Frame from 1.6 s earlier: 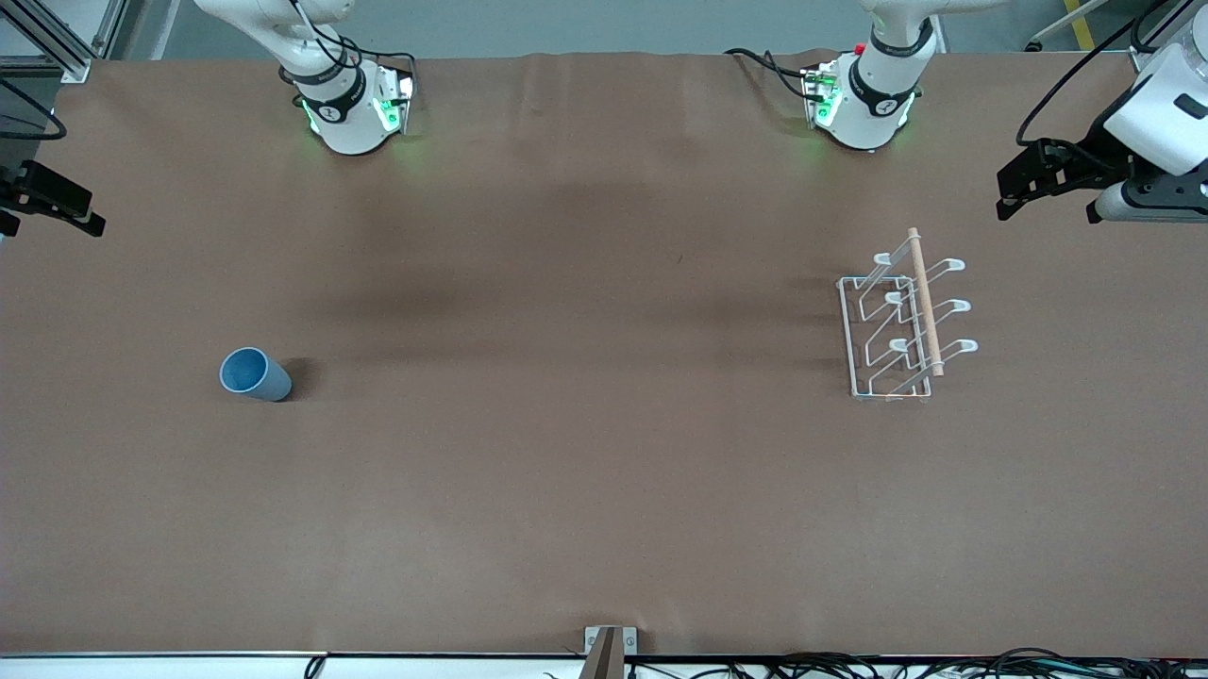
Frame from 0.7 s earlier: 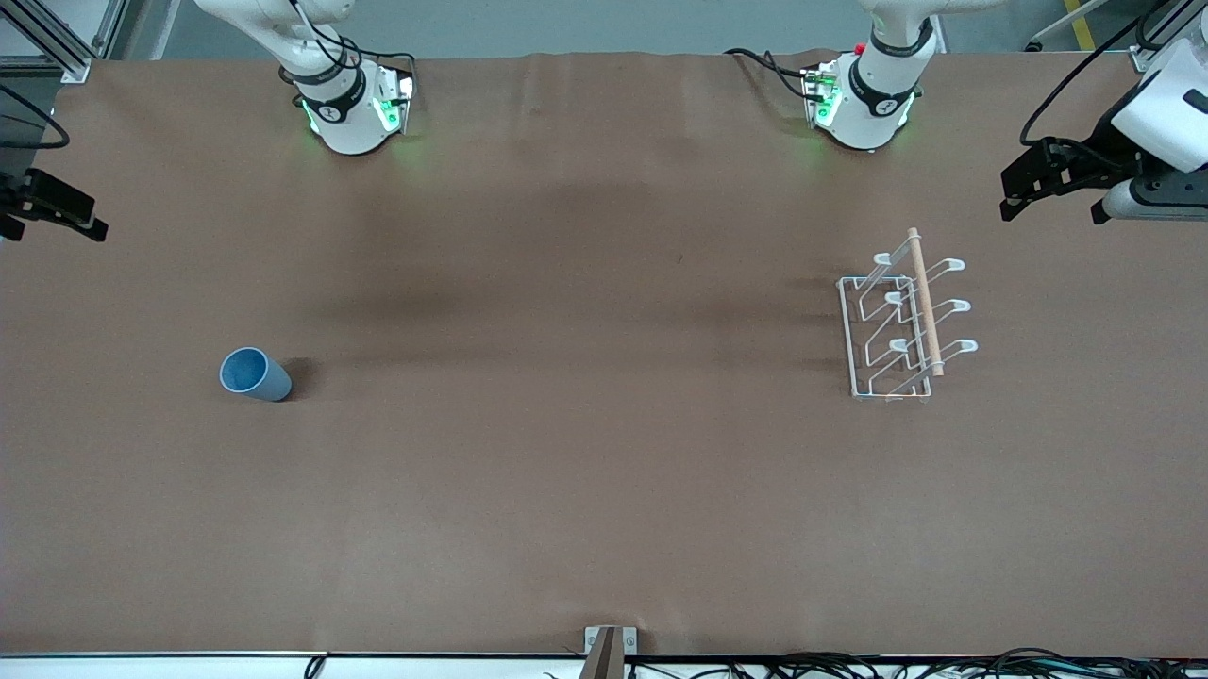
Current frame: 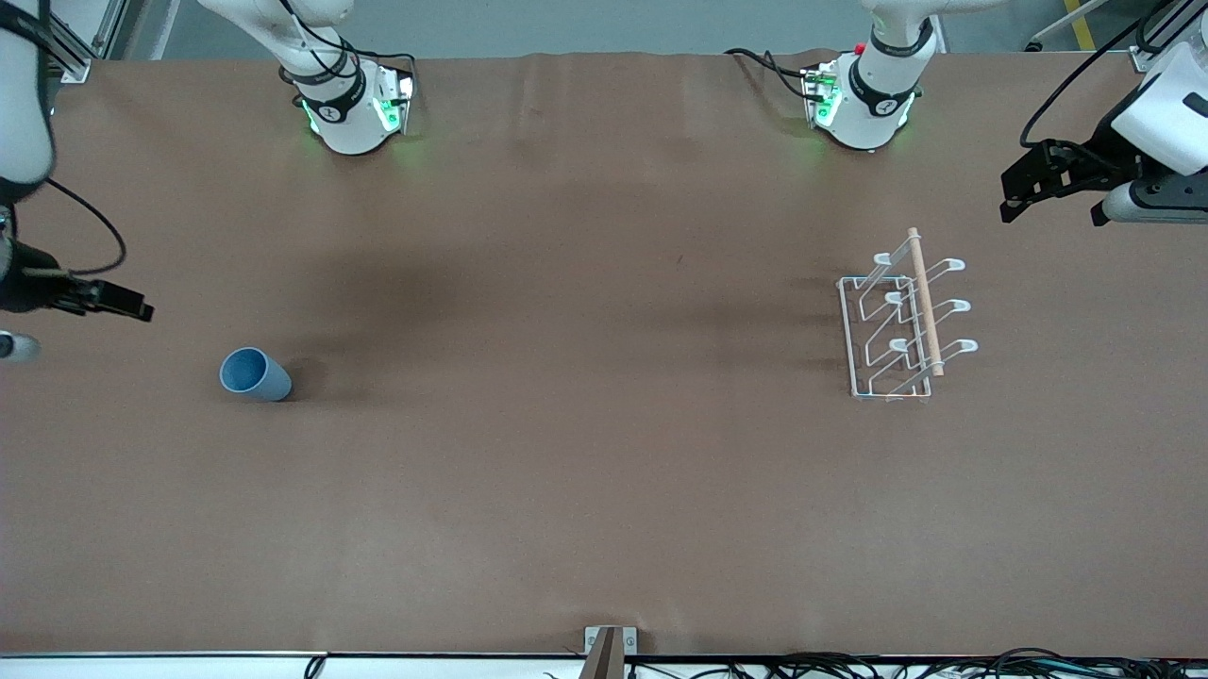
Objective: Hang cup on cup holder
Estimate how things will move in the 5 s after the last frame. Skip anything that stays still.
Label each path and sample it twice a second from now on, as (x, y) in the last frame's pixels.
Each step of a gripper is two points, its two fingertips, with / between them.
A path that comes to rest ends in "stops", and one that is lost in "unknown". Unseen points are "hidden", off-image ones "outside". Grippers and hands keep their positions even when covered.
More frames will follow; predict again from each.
blue cup: (255, 373) (255, 373) (255, 373) (255, 373) (269, 365) (327, 340) (419, 309) (468, 290) (489, 278) (509, 269) (519, 263)
robot's left gripper: (1007, 216)/(1091, 219) (1007, 216)/(1092, 219) (1007, 216)/(1091, 219) (1007, 216)/(1091, 219) (1006, 216)/(1090, 219) (990, 213)/(1072, 219) (922, 201)/(1002, 216) (756, 169)/(831, 208) (584, 179)/(638, 233) (515, 202)/(554, 253) (504, 219)/(533, 267)
robot's right gripper: (89, 310)/(149, 316) (162, 349)/(212, 355) (190, 361)/(235, 367) (221, 369)/(238, 371) (228, 361)/(231, 361) (309, 344)/(310, 344) (398, 312)/(399, 311) (455, 289)/(455, 289) (493, 283)/(493, 283) (507, 269)/(507, 268) (508, 266)/(508, 266)

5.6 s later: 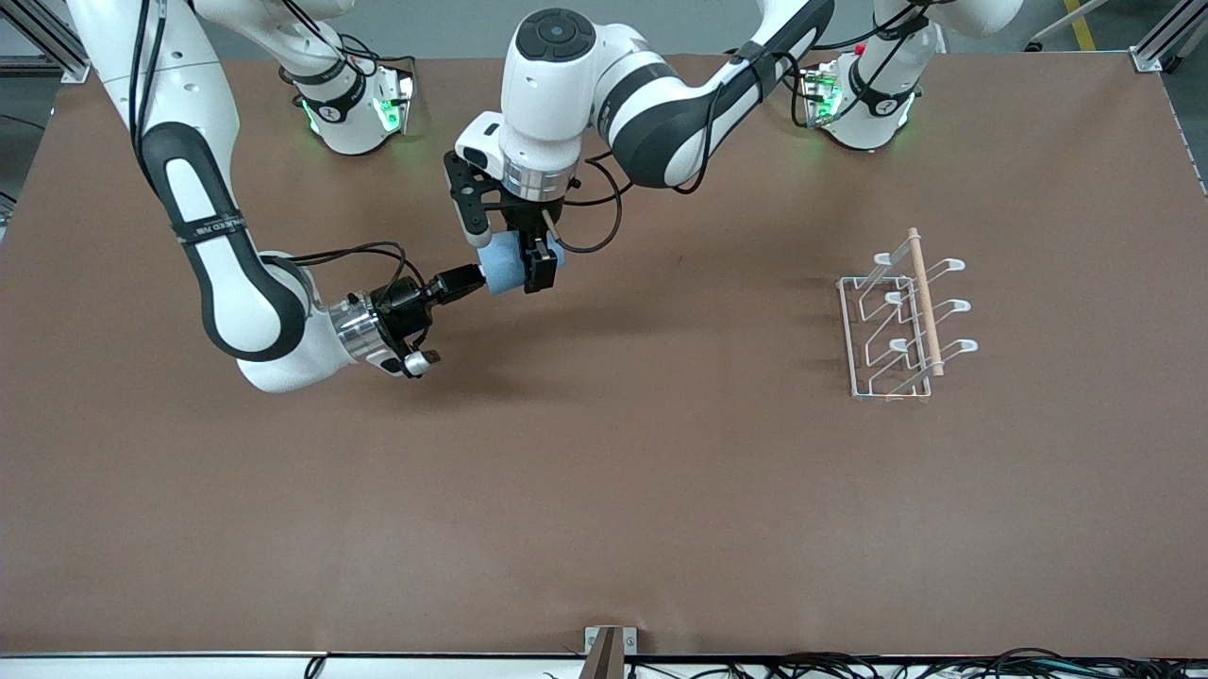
blue cup: (519, 260) (538, 267) (660, 293) (834, 305) (923, 307) (930, 319) (922, 335) (916, 348) (905, 350) (895, 350) (884, 351)
robot's left gripper: (512, 242)/(529, 289) (534, 258)/(547, 296) (665, 285)/(685, 321) (839, 291)/(862, 329) (941, 294)/(960, 336) (943, 305)/(947, 350) (942, 329)/(937, 375) (939, 335)/(932, 380) (938, 331)/(932, 375) (932, 325)/(929, 378) (903, 317)/(922, 365)
robot's right gripper: (508, 261)/(508, 260) (506, 259)/(505, 256) (449, 283)/(452, 273) (325, 309)/(344, 297) (174, 311)/(228, 304) (59, 280)/(131, 279) (34, 265)/(111, 266) (28, 260)/(105, 262) (28, 254)/(104, 255) (34, 250)/(110, 251) (43, 231)/(118, 232)

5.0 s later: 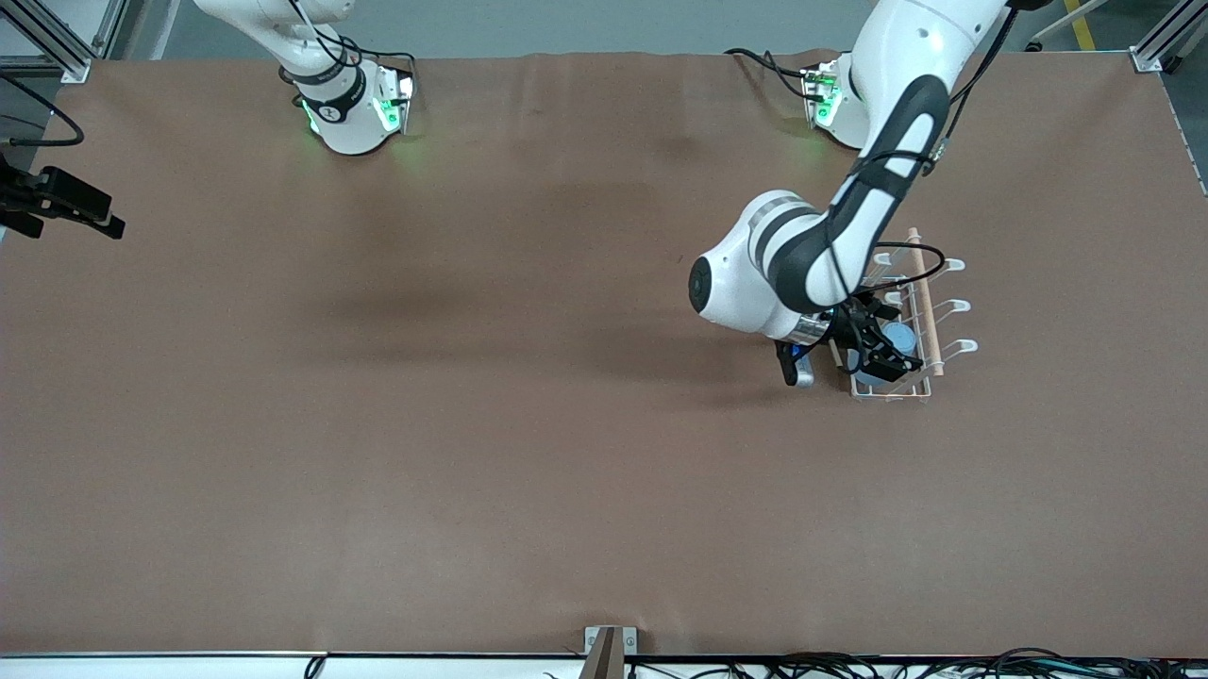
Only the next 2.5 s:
robot's left gripper: (898, 317)/(920, 363) (847, 317)/(907, 347) (889, 317)/(968, 334) (959, 269)/(1049, 283) (987, 234)/(1071, 242) (974, 204)/(1056, 206)

